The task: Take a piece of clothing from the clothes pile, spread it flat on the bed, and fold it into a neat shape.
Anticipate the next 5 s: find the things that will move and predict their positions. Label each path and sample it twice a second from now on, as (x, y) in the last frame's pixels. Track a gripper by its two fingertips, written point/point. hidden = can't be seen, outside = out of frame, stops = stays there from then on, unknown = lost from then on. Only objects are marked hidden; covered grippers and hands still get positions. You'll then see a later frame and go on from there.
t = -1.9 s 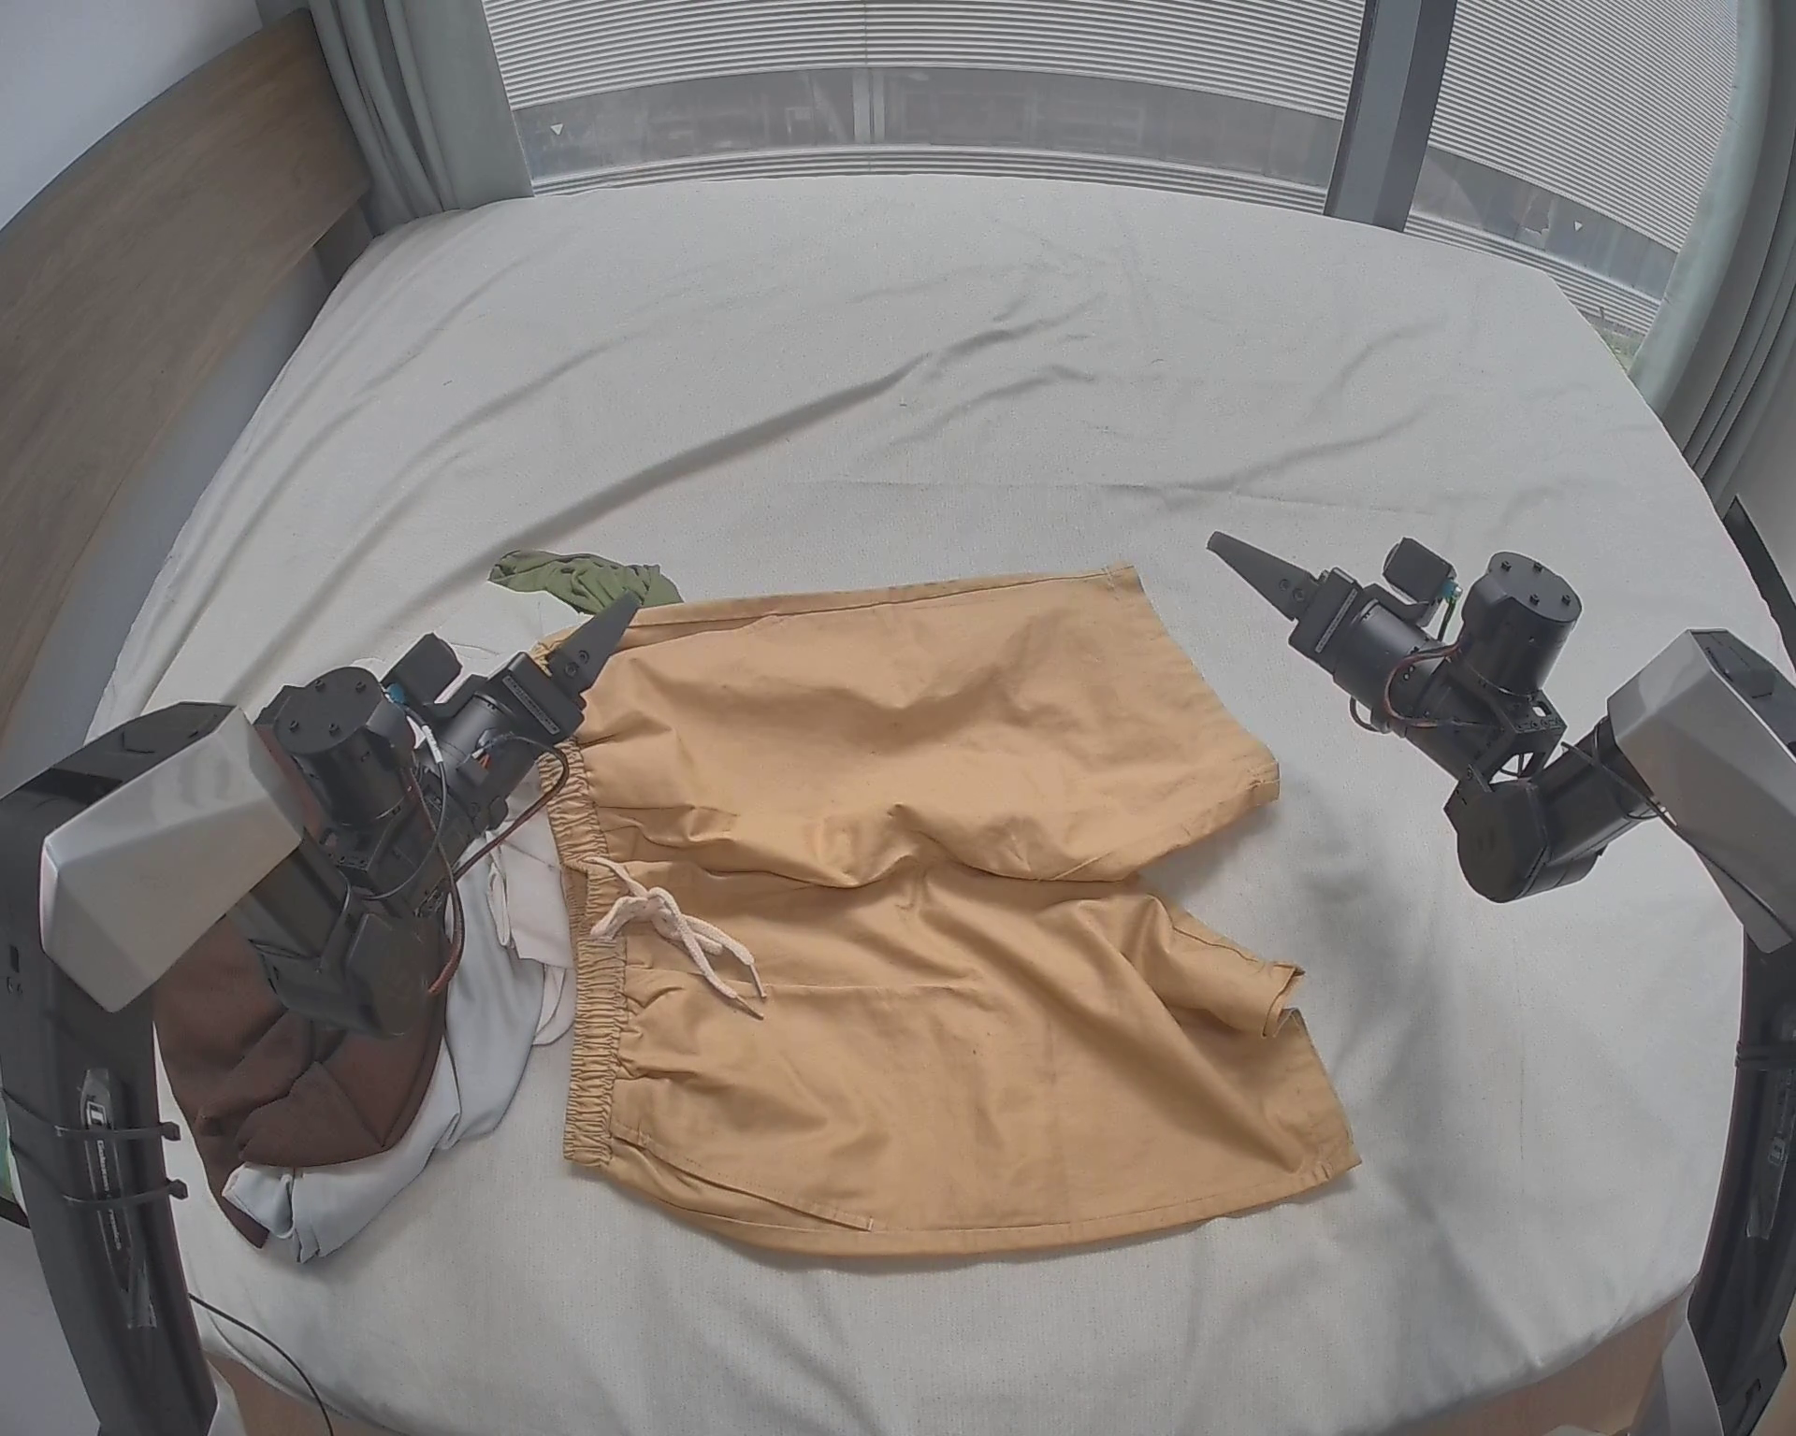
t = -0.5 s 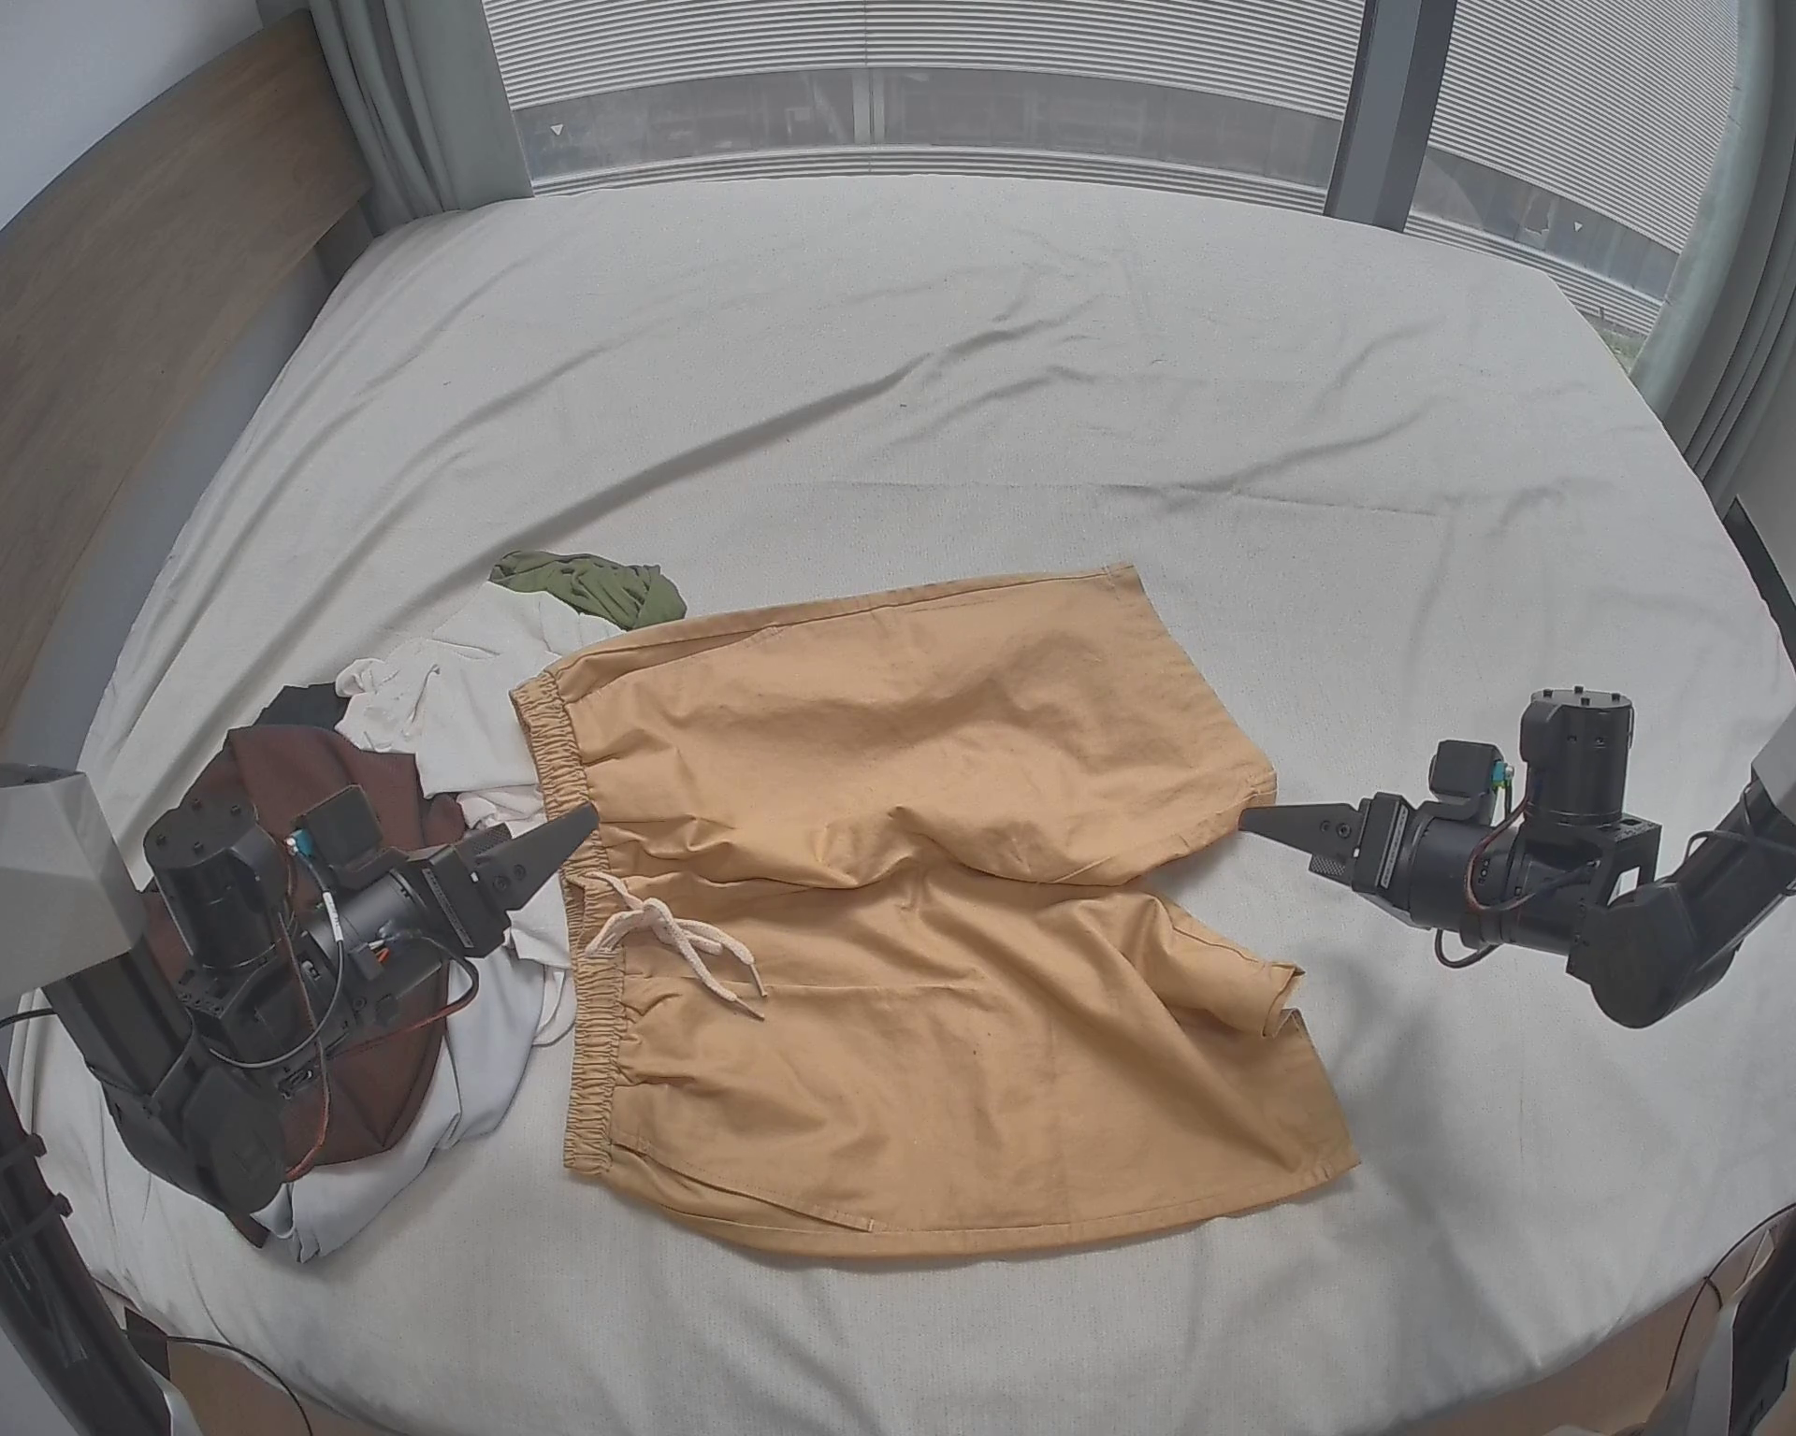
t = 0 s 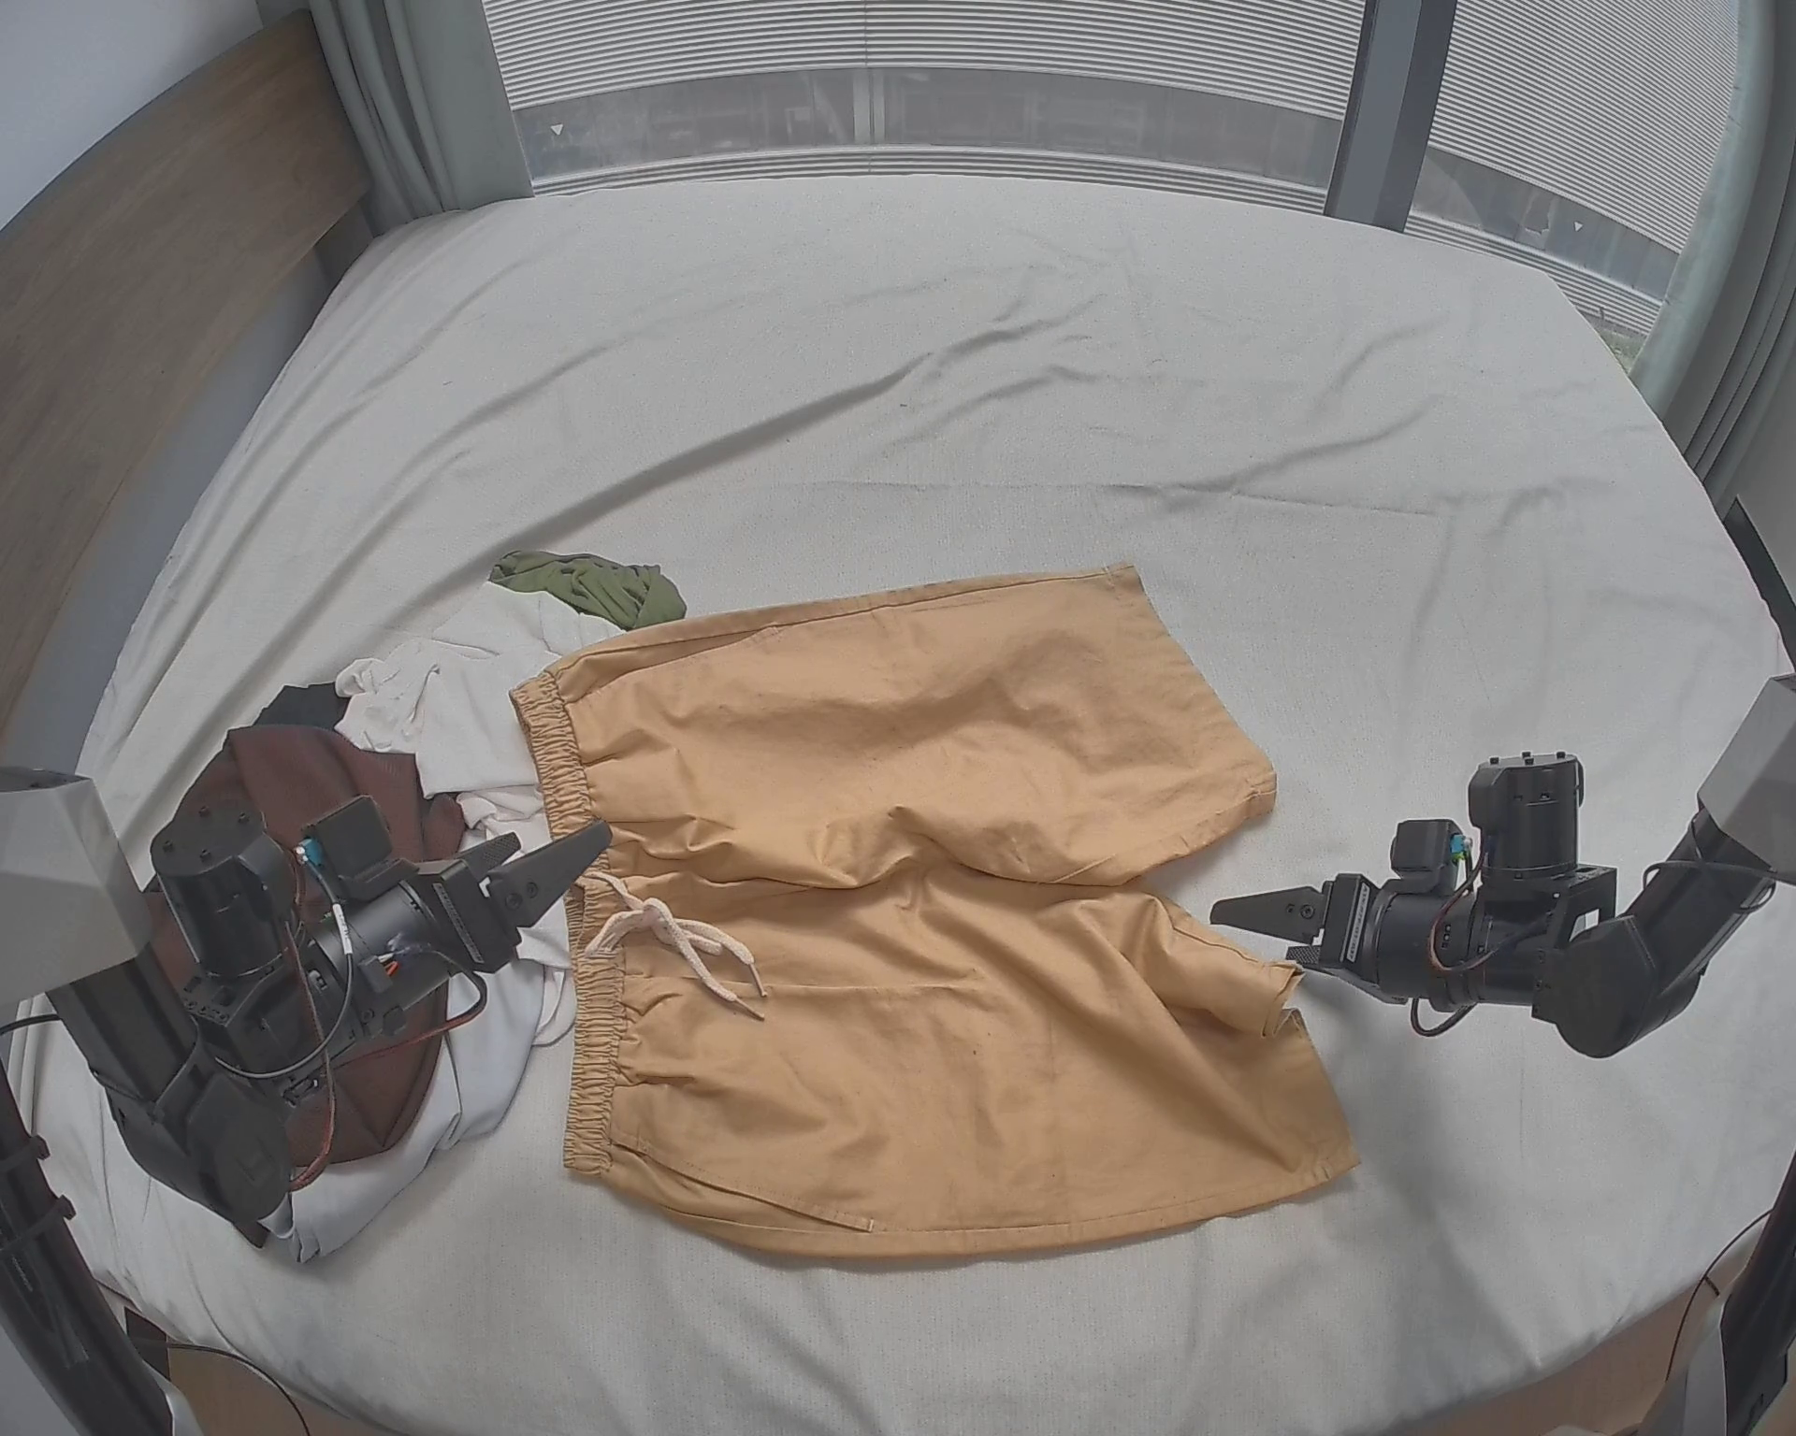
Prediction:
robot's left gripper: (516, 840)/(603, 831) (521, 850)/(608, 842) (522, 852)/(609, 844) (531, 858)/(618, 851) (533, 872)/(621, 864) (535, 934)/(623, 930) (518, 1030)/(615, 1057) (519, 1108)/(616, 1131) (550, 1161)/(643, 1165) (569, 1159)/(660, 1157) (604, 1150)/(628, 1149)
robot's right gripper: (1217, 911)/(1291, 949) (1213, 936)/(1291, 977) (1256, 942)/(1260, 944) (1271, 847)/(1275, 849) (1286, 853)/(1290, 855) (1286, 817)/(1302, 824) (1284, 740)/(1362, 780) (1275, 737)/(1354, 776) (1268, 746)/(1347, 784) stops

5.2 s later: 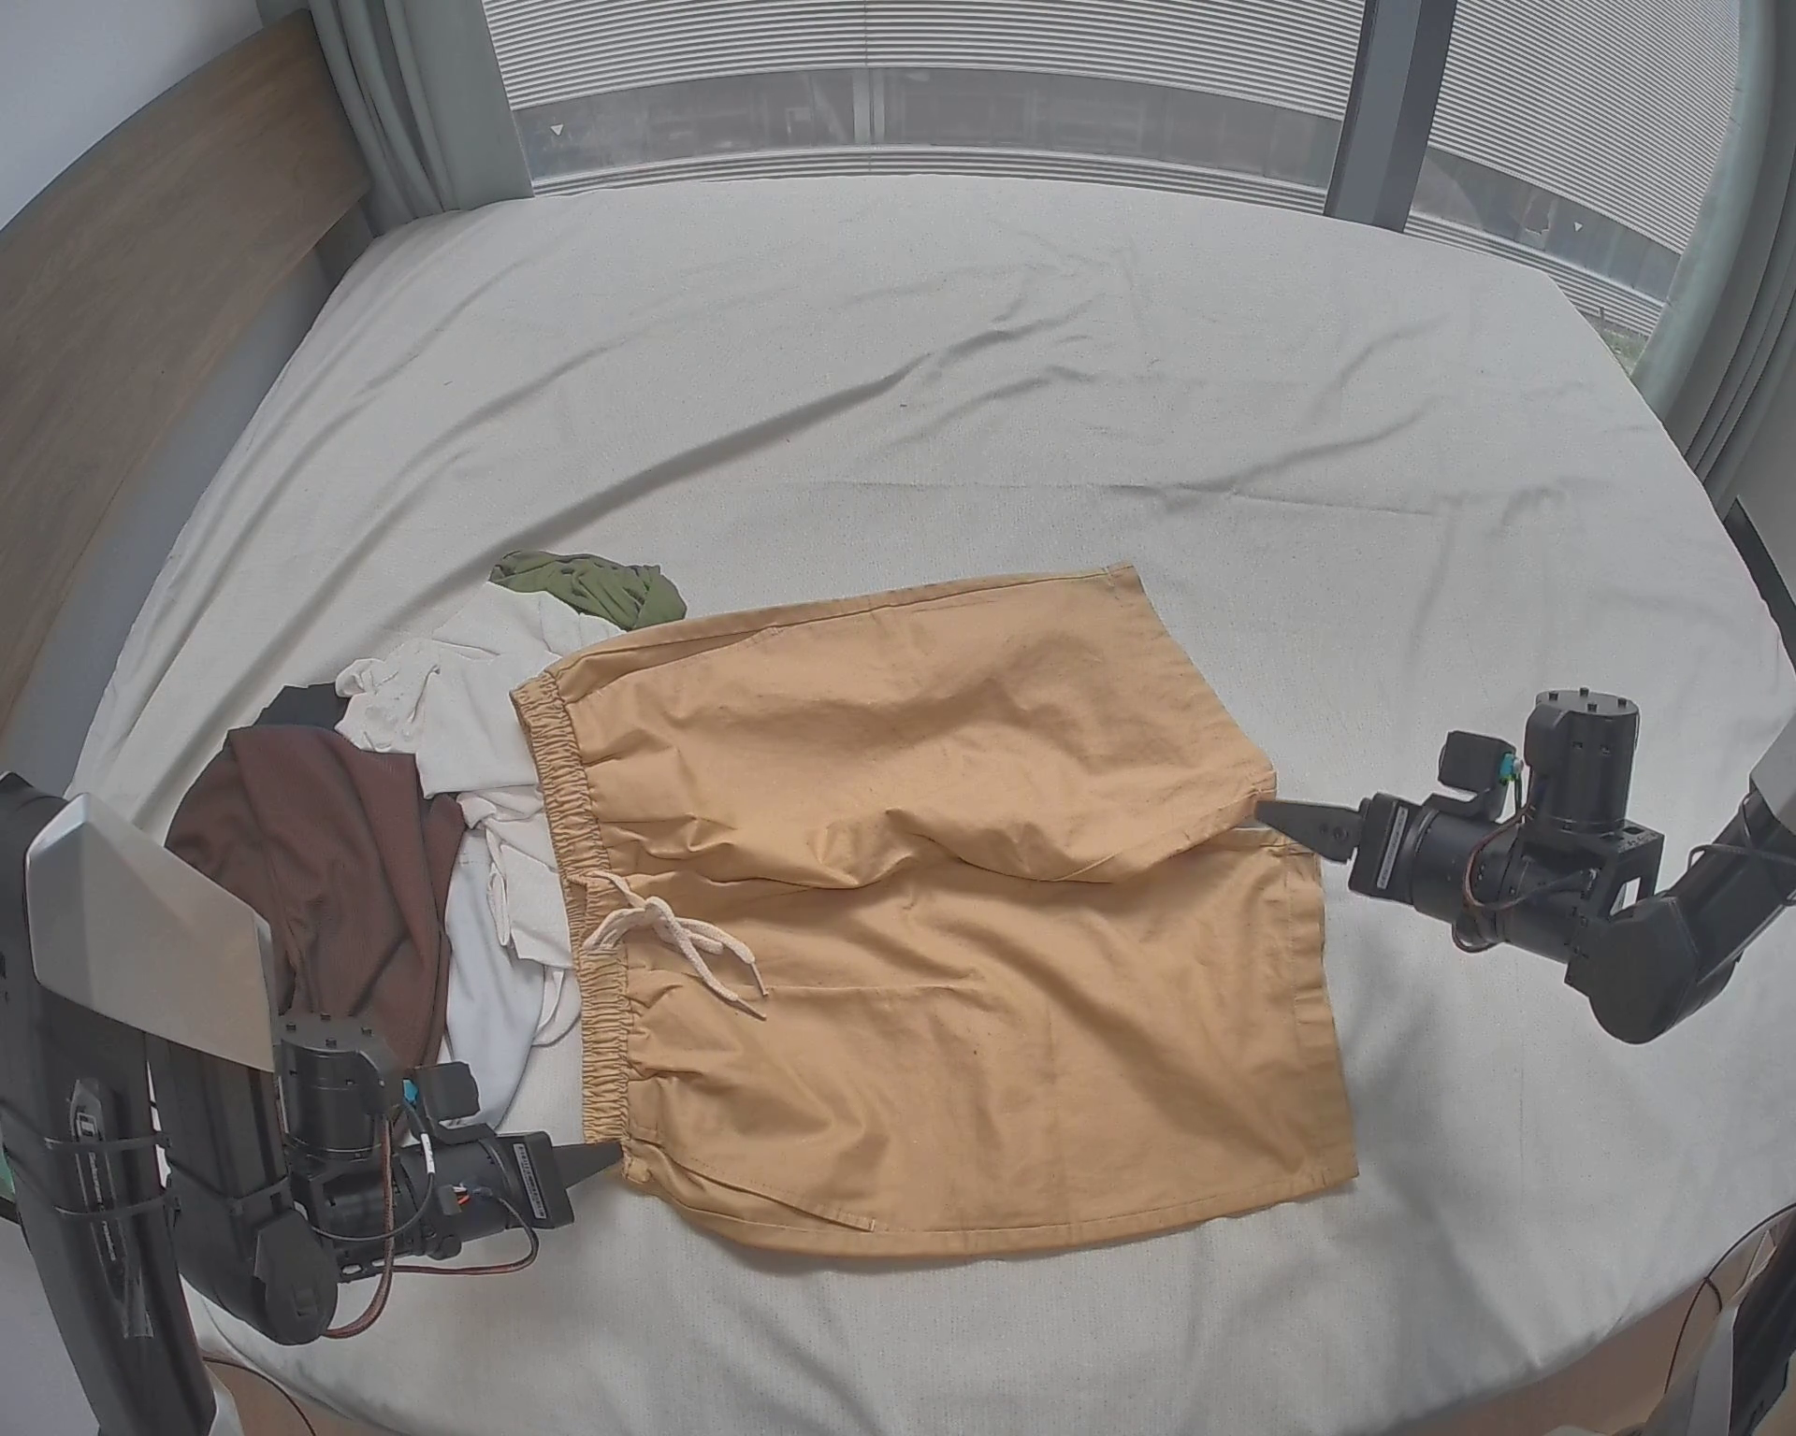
tan shorts: (932, 923) (932, 923) (932, 923) (932, 923) (932, 923) (930, 922) (926, 920) (922, 918) (918, 879) (931, 831) (939, 802)
robot's left gripper: (610, 1149)/(617, 1149) (602, 1150)/(609, 1150) (603, 1151)/(609, 1151) (602, 1150)/(609, 1150) (601, 1148)/(607, 1148) (603, 1179)/(610, 1179) (569, 1209)/(575, 1210) (565, 1138)/(572, 1139) (568, 1012)/(574, 1011) (560, 932)/(565, 930) (552, 882)/(557, 880)
robot's right gripper: (1261, 826)/(1348, 840) (1273, 1027)/(1366, 1019) (1282, 1141)/(1378, 1123) (1274, 1159)/(1371, 1139) (1318, 1151)/(1329, 1149) (1322, 1180)/(1328, 1179) (1331, 1203)/(1336, 1201) (1311, 1100)/(1316, 1098) (1310, 921)/(1314, 920) (1303, 799)/(1307, 799) (1288, 680)/(1292, 681)

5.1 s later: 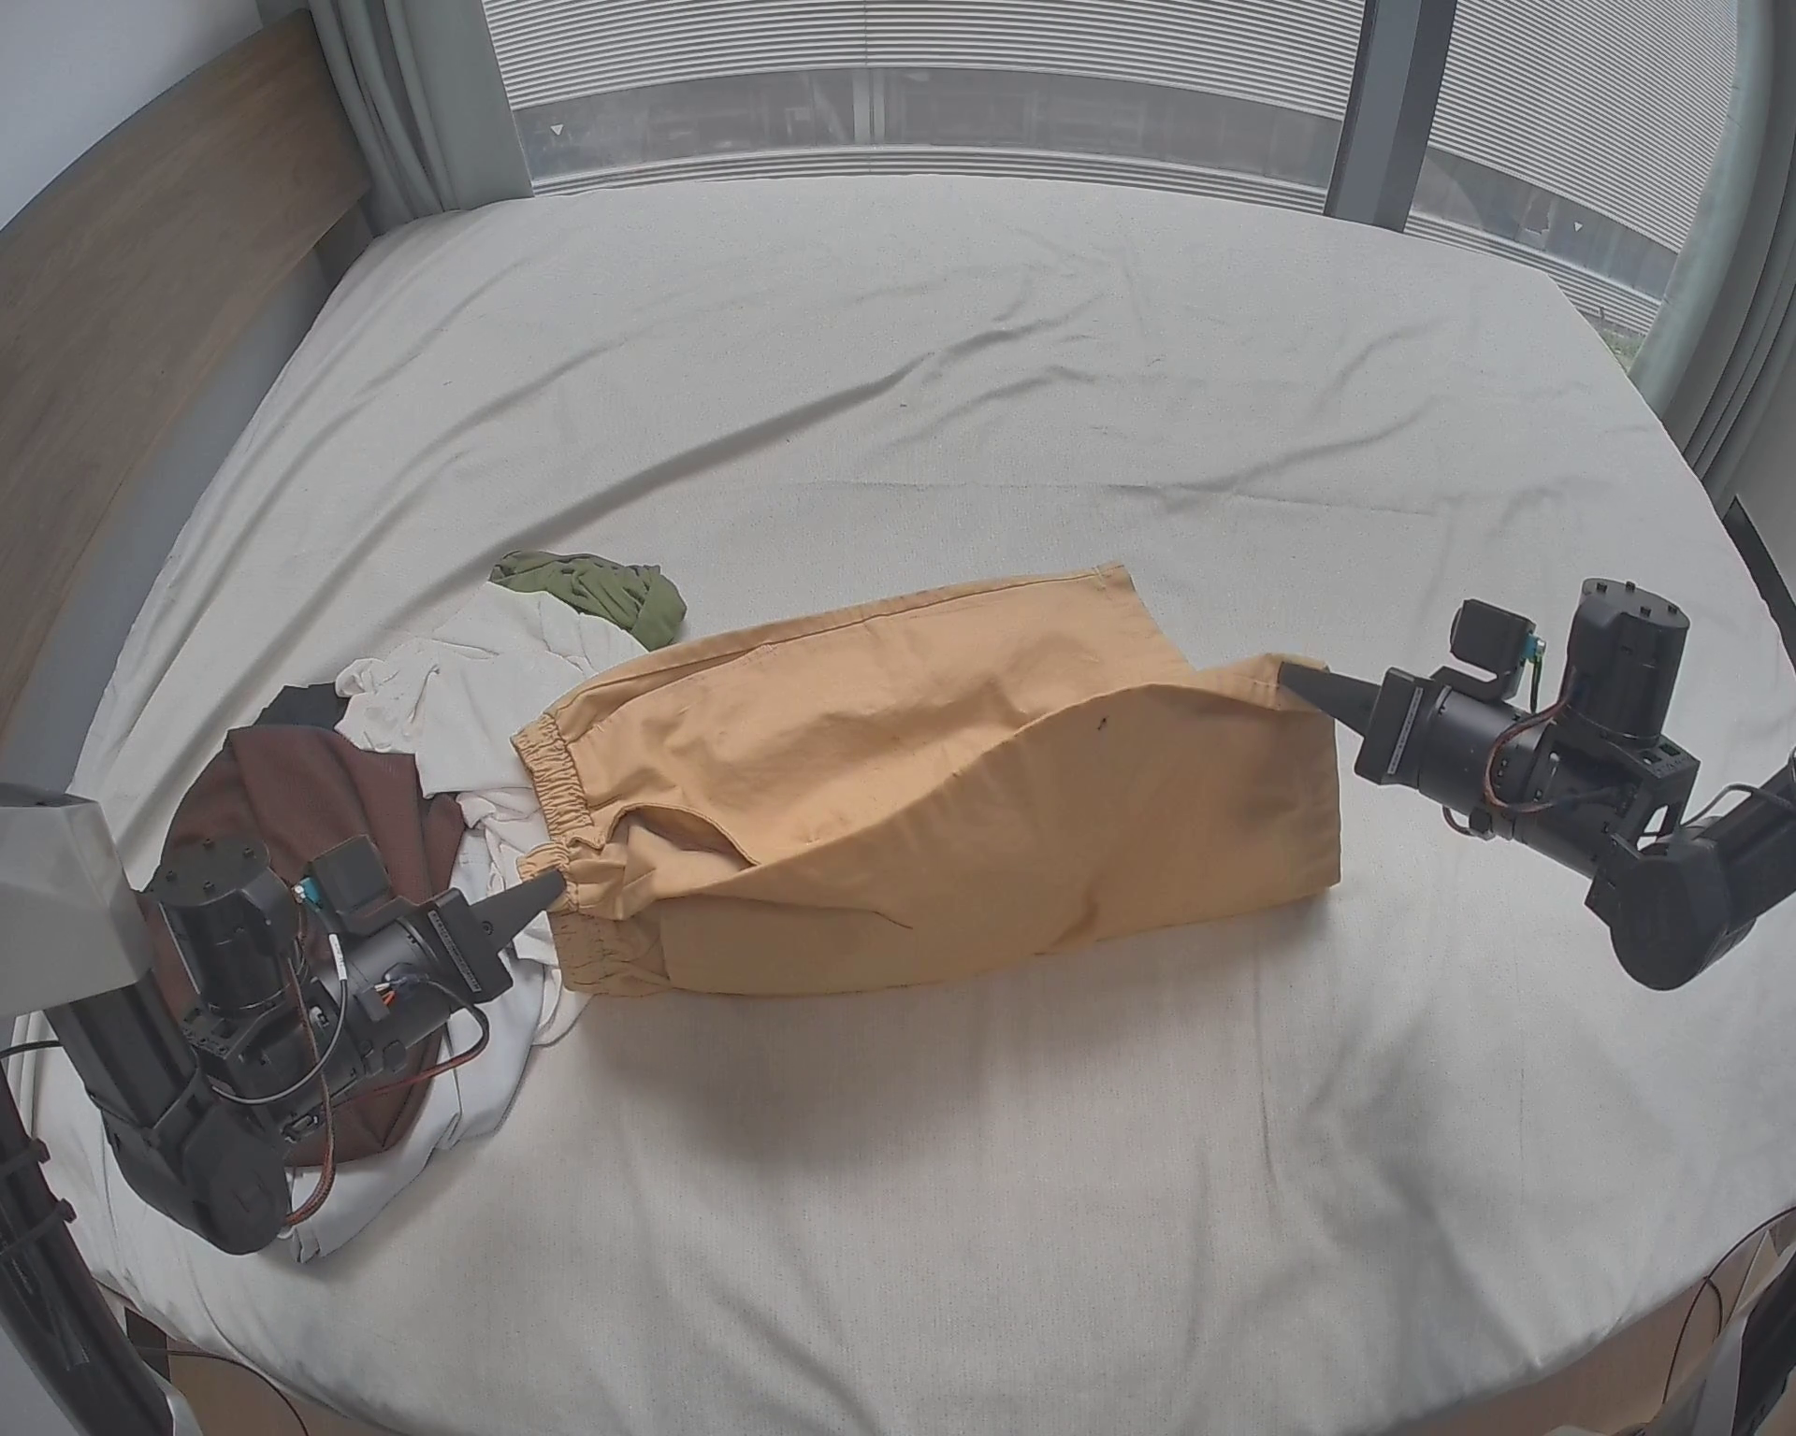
tan shorts: (940, 797) (947, 772) (947, 752) (932, 743) (917, 744) (909, 752) (902, 766) stops
robot's left gripper: (553, 879)/(558, 877) (545, 845)/(550, 842) (536, 811)/(541, 807) (531, 797)/(537, 793) (520, 765)/(524, 759) (519, 767)/(524, 762) (459, 774)/(519, 699) (442, 741)/(504, 662) (475, 748)/(550, 692) (505, 785)/(589, 741) (518, 824)/(607, 788)
robot's right gripper: (1284, 658)/(1288, 659) (1267, 580)/(1272, 581) (1255, 522)/(1259, 524) (1212, 508)/(1216, 509) (1190, 511)/(1194, 512) (1176, 524)/(1181, 525) (1137, 482)/(1217, 503) (1146, 559)/(1229, 588) (1177, 659)/(1252, 683) (1162, 754)/(1241, 773) (1172, 808)/(1252, 832)

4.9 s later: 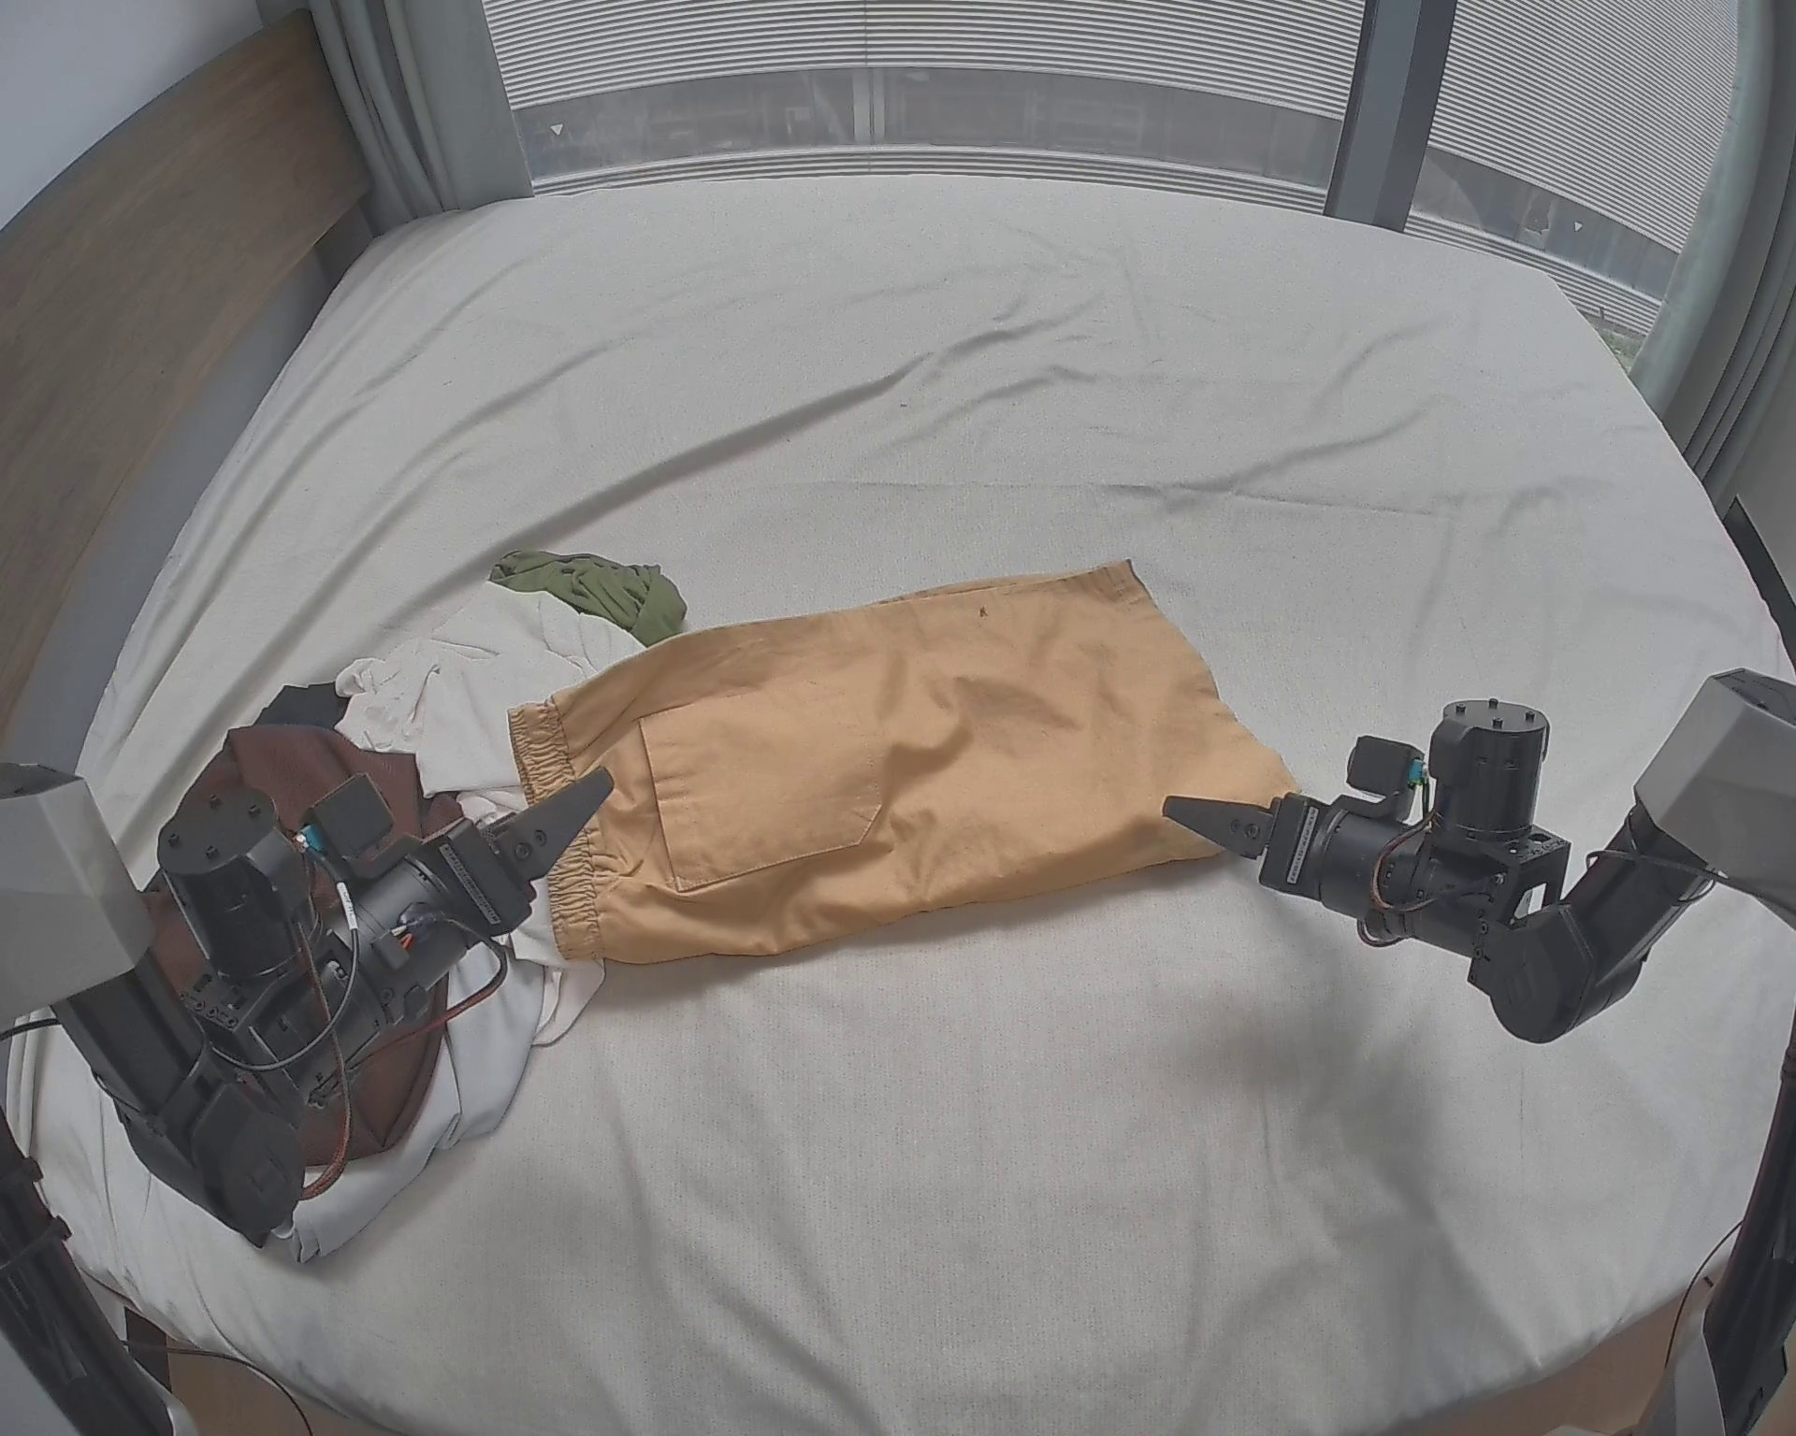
tan shorts: (901, 769) (901, 769) (901, 769) (901, 769) (902, 773) (920, 796) (960, 845) (1000, 894) (1024, 923) stops
robot's left gripper: (517, 820)/(605, 782) (522, 832)/(611, 796) (521, 831)/(610, 795) (522, 832)/(611, 796) (528, 835)/(618, 800) (528, 836)/(617, 800) (534, 856)/(623, 821) (560, 897)/(652, 867) (596, 975)/(693, 952) (610, 1013)/(708, 991) (626, 1046)/(720, 1017)
robot's right gripper: (1172, 804)/(1252, 828) (1158, 805)/(1239, 829) (1126, 768)/(1201, 799) (1081, 789)/(1156, 821) (1100, 811)/(1124, 821) (1118, 868)/(1124, 869) (1200, 986)/(1206, 985) (1251, 1019)/(1258, 1018) (1194, 1071)/(1286, 1049) (1105, 1195)/(1199, 1149) (1049, 1060)/(1139, 1000)

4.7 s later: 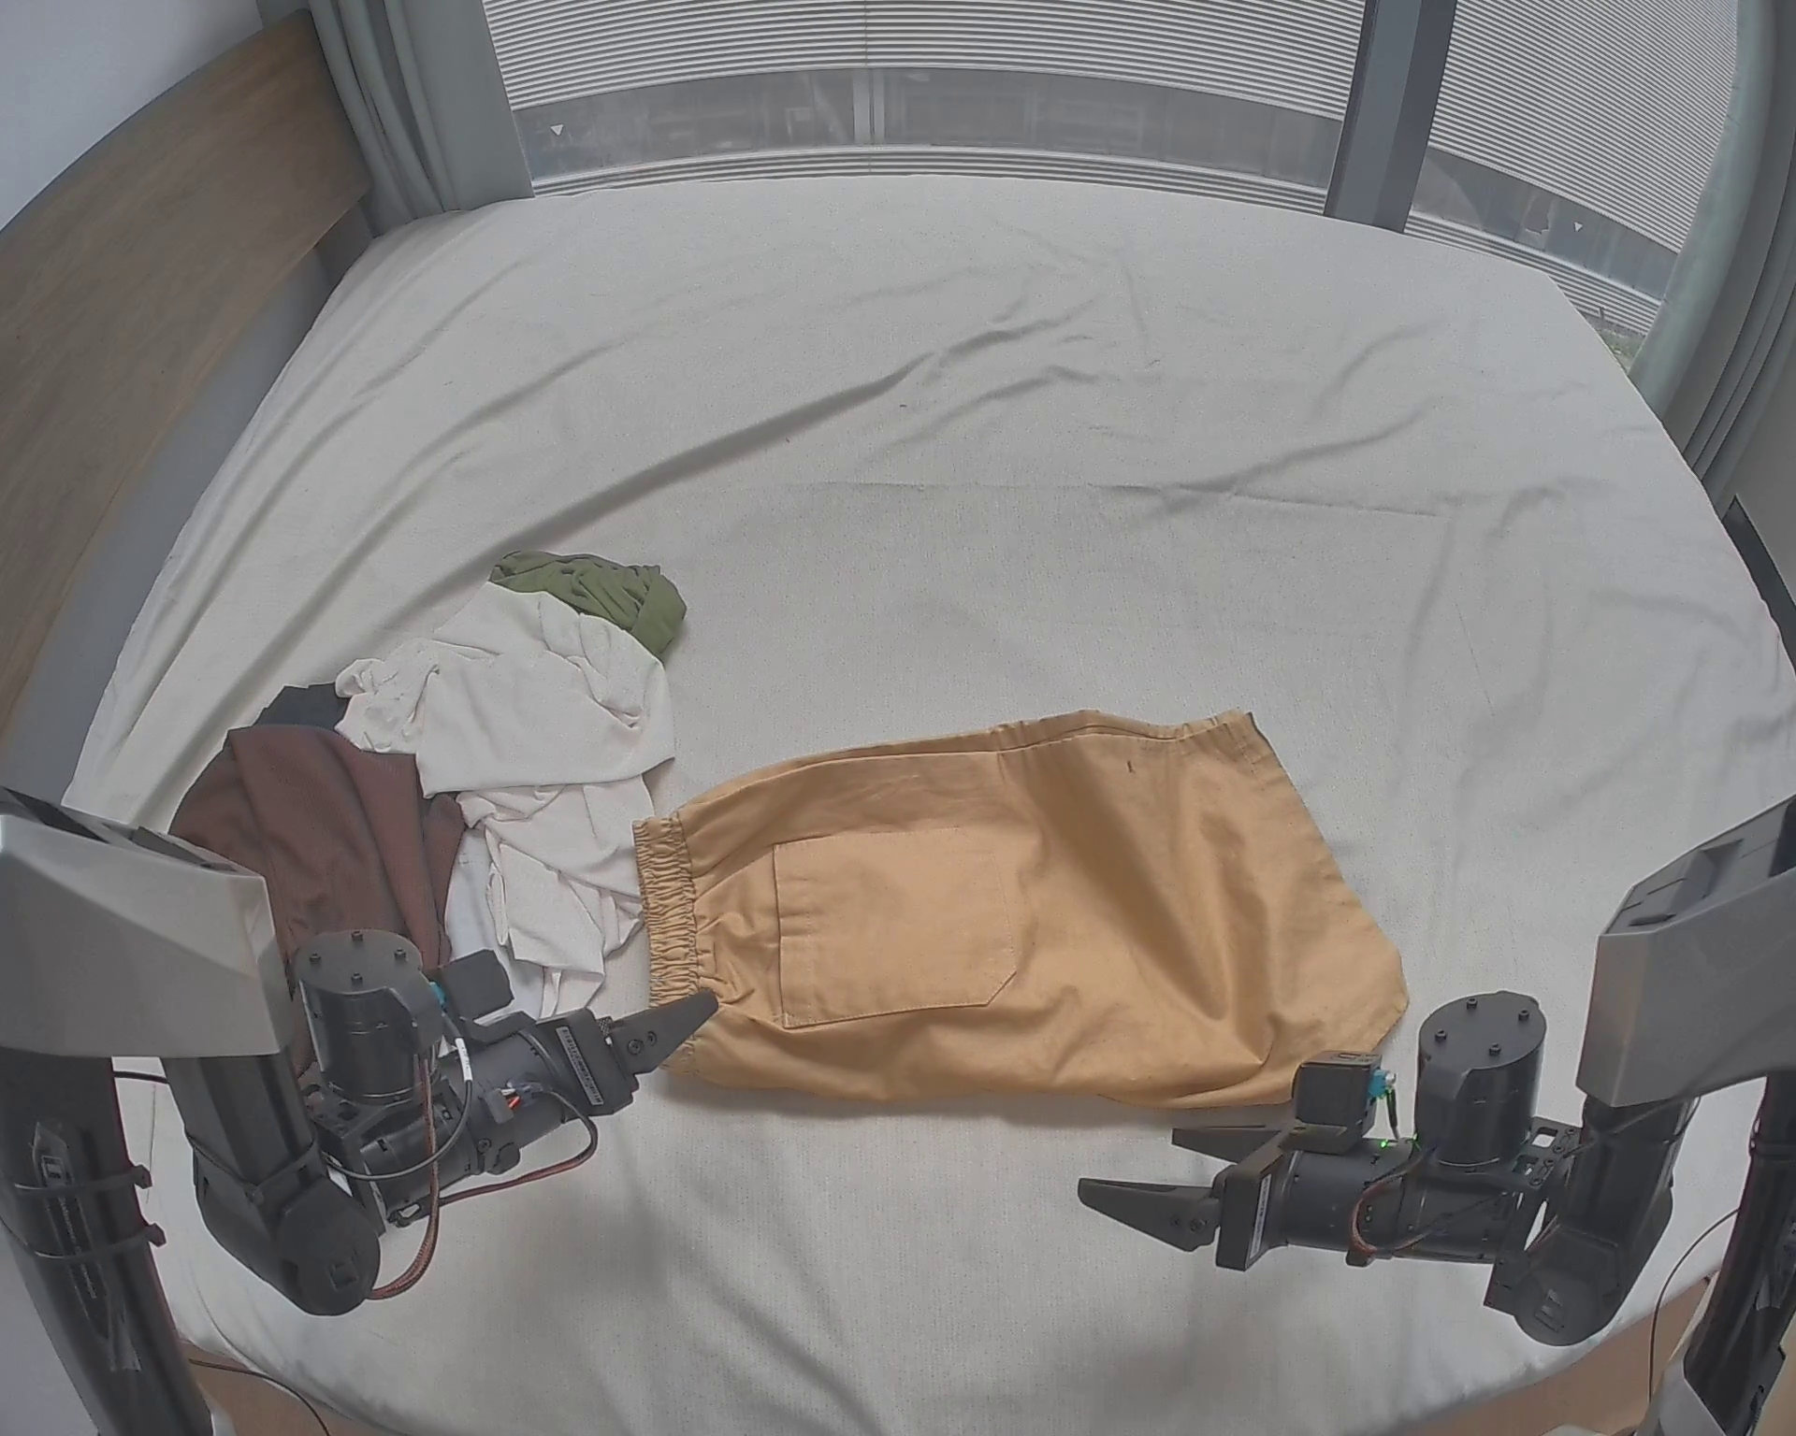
tan shorts: (1024, 923) (1024, 923) (1024, 923) (1020, 921) (989, 922) (941, 928) (943, 930) (989, 926) (1043, 924) (1078, 927) (1090, 932)
robot's left gripper: (612, 1023)/(710, 1001) (654, 1038)/(741, 996) (716, 1004)/(786, 937) (710, 967)/(735, 941) (640, 936)/(650, 924) (566, 940)/(576, 929) (632, 911)/(642, 902) (779, 886)/(792, 878) (921, 867)/(935, 861) (1006, 856)/(1020, 848) (1084, 875)/(1099, 868)
robot's right gripper: (1081, 1179)/(1173, 1129) (1053, 980)/(1141, 922) (1121, 891)/(1199, 844) (1145, 874)/(1218, 829) (1160, 866)/(1235, 831) (1146, 892)/(1224, 860) (1152, 886)/(1230, 857) (1170, 842)/(1245, 824) (1198, 776)/(1265, 773) (1239, 707)/(1300, 721) (1260, 687)/(1317, 706)

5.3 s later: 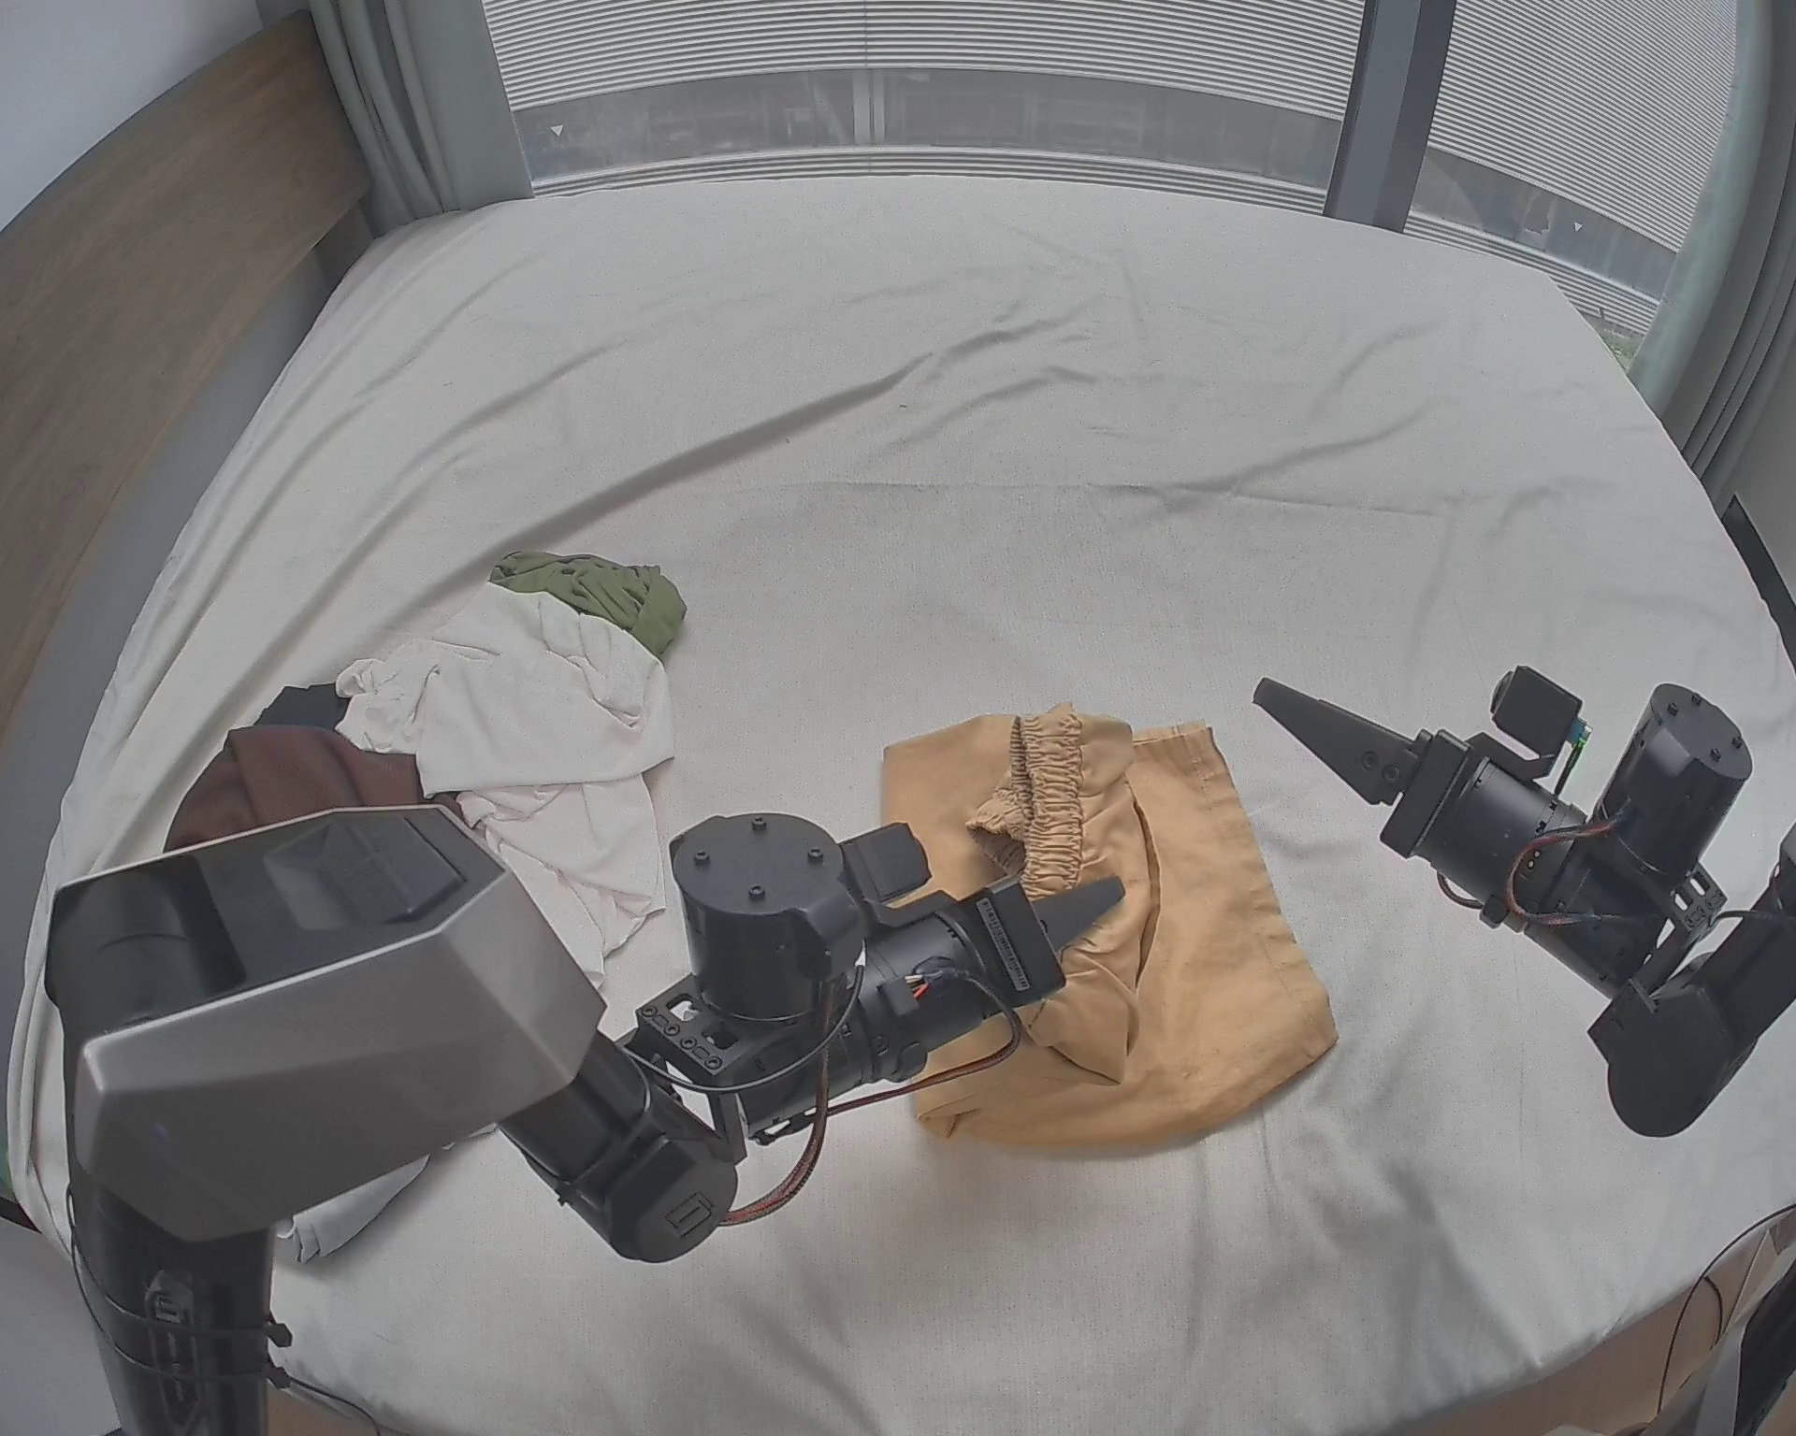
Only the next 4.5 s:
tan shorts: (1097, 937) (1103, 939) (1106, 940) (1106, 940) (1106, 940) (1106, 940) (1106, 940) (1103, 940) (1086, 931) (1041, 869)
robot's left gripper: (1096, 892)/(1118, 883) (1035, 901)/(1146, 861) (829, 867)/(942, 834) (676, 859)/(784, 852) (635, 936)/(753, 977) (628, 983)/(749, 1044) (633, 991)/(753, 1053) stops
robot's right gripper: (1266, 685)/(1323, 704) (1272, 690)/(1328, 710) (1250, 734)/(1310, 749) (1208, 804)/(1270, 797) (1221, 906)/(1299, 885) (1253, 975)/(1334, 957) (1215, 1037)/(1297, 1016) (1204, 1024)/(1259, 1016) (1173, 981)/(1191, 979) (1094, 816)/(1111, 817)

